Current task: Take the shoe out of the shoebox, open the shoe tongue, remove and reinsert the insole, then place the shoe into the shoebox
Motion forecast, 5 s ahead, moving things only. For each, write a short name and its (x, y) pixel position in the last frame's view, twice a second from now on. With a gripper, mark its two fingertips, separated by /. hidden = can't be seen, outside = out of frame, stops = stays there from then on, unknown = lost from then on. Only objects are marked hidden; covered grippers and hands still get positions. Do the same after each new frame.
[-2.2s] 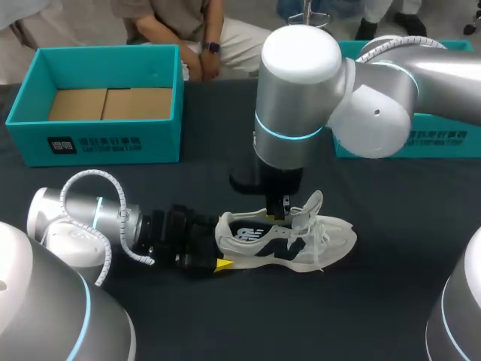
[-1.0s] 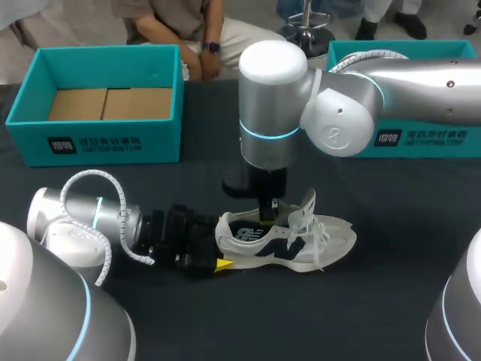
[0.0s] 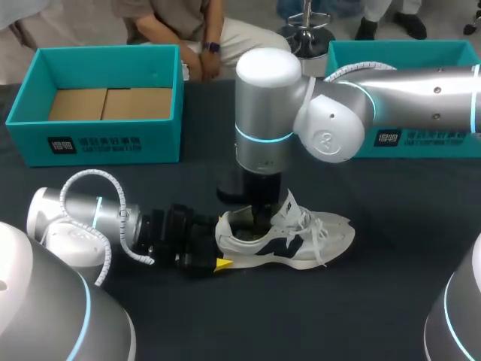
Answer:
black insole: (277, 237) (277, 237) (276, 237) (276, 234) (274, 229) (268, 224) (260, 220) (261, 220) (262, 220) (262, 220) (259, 212)
right gripper: (260, 238)/(260, 230) (258, 240)/(258, 233) (258, 235)/(258, 230) (261, 224)/(261, 220) (268, 217)/(268, 213) (259, 208)/(259, 203) (247, 202)/(247, 196) (249, 209)/(246, 186) (254, 211)/(249, 187) (251, 208)/(249, 194) (246, 198)/(246, 193)

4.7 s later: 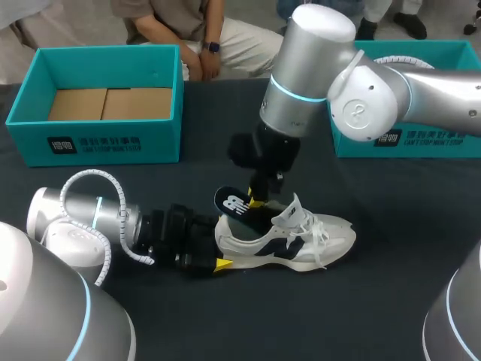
black insole: (262, 220) (256, 197) (249, 166) (242, 135) (245, 135) (235, 119) (237, 108) (238, 108) (241, 107) (249, 105) (260, 100)
right gripper: (249, 207)/(248, 198) (242, 183)/(242, 179) (235, 152)/(235, 148) (227, 121)/(227, 117) (228, 119)/(228, 115) (220, 100)/(221, 96) (225, 83)/(226, 80) (231, 80)/(233, 78) (237, 79)/(238, 77) (244, 75)/(246, 73) (257, 69)/(258, 67)

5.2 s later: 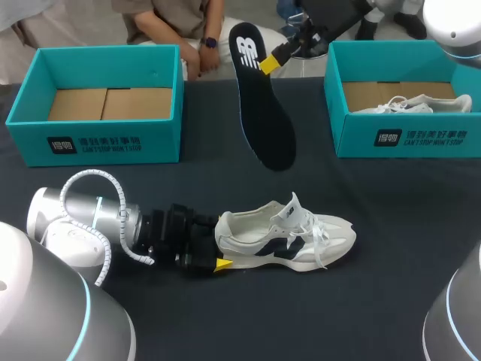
black insole: (263, 99) (263, 99) (263, 99) (263, 99) (263, 99) (263, 99) (263, 99) (263, 99) (263, 99) (271, 91) (272, 89)
left gripper: (234, 262)/(233, 224) (234, 262)/(233, 224) (233, 263)/(232, 223) (228, 263)/(228, 222) (216, 259)/(219, 219) (203, 251)/(211, 211) (198, 243)/(208, 203) (197, 235)/(208, 197) stops
right gripper: (260, 68)/(262, 66) (260, 68)/(262, 66) (260, 68)/(262, 66) (260, 68)/(262, 66) (260, 68)/(262, 66) (260, 68)/(262, 66) (260, 68)/(262, 66) (260, 68)/(262, 66) (260, 68)/(262, 66) (268, 59)/(269, 57) (270, 57)/(271, 56)

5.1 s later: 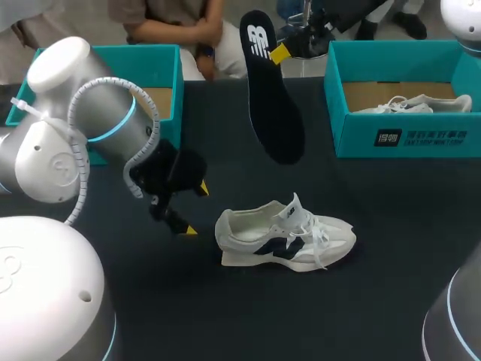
white sneaker: (285, 238) (285, 238) (285, 238) (285, 238) (285, 238) (285, 238) (285, 238) (285, 238) (283, 238) (276, 241) (262, 238)
black insole: (272, 89) (271, 86) (271, 86) (274, 82) (286, 66) (299, 49) (303, 47) (307, 45) stops
left gripper: (198, 234)/(209, 196) (199, 232)/(211, 194) (212, 224)/(223, 185) (236, 217)/(243, 179) (243, 222)/(251, 185) (250, 226)/(258, 191) (252, 224)/(259, 198) (253, 222)/(260, 205) (255, 219)/(261, 210) (256, 215)/(261, 206) (255, 206)/(260, 200)
right gripper: (270, 57)/(271, 56) (270, 55)/(271, 53) (270, 54)/(271, 53) (273, 51)/(274, 49) (287, 32)/(289, 31) (302, 14)/(304, 13) (306, 12)/(308, 10) (310, 9)/(312, 8) stops

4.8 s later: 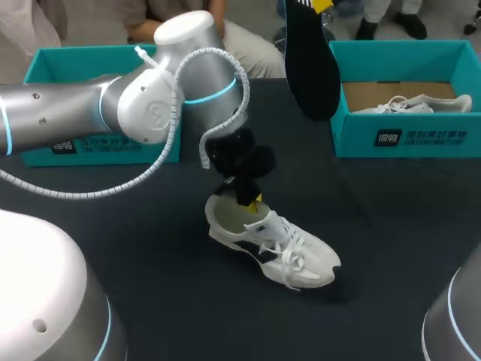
white sneaker: (271, 242) (254, 240) (250, 247) (248, 253) (248, 258) (253, 260) stops
left gripper: (257, 212)/(262, 203) (251, 205)/(259, 201) (251, 213)/(260, 212) (252, 220)/(260, 220) (253, 225)/(264, 225) (252, 224)/(282, 219) (245, 213)/(285, 191) (229, 200)/(262, 166) (229, 186)/(246, 142) (235, 170)/(237, 124) (236, 156)/(236, 111)

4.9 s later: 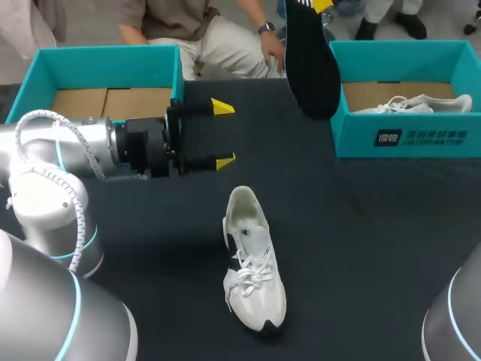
black insole: (310, 43) (310, 43) (310, 43) (310, 43) (311, 56) (303, 72) (285, 86) (269, 94) (257, 99) (255, 101) (254, 102)
left gripper: (235, 157)/(235, 112) (239, 152)/(239, 107) (239, 145)/(238, 101) (242, 127)/(242, 87) (244, 122)/(244, 82) (244, 121)/(244, 80) (244, 121)/(244, 80) (246, 123)/(247, 83) (248, 125)/(249, 87) (247, 119)/(248, 95) (246, 112)/(247, 102)
right gripper: (313, 8)/(315, 6) (313, 8)/(315, 6) (313, 8)/(315, 6) (313, 8)/(315, 6) (313, 19)/(315, 18) (302, 33)/(304, 34) (282, 47)/(285, 48) (267, 57)/(269, 57) (255, 62)/(257, 63) (253, 63)/(258, 67) (252, 64)/(259, 71)

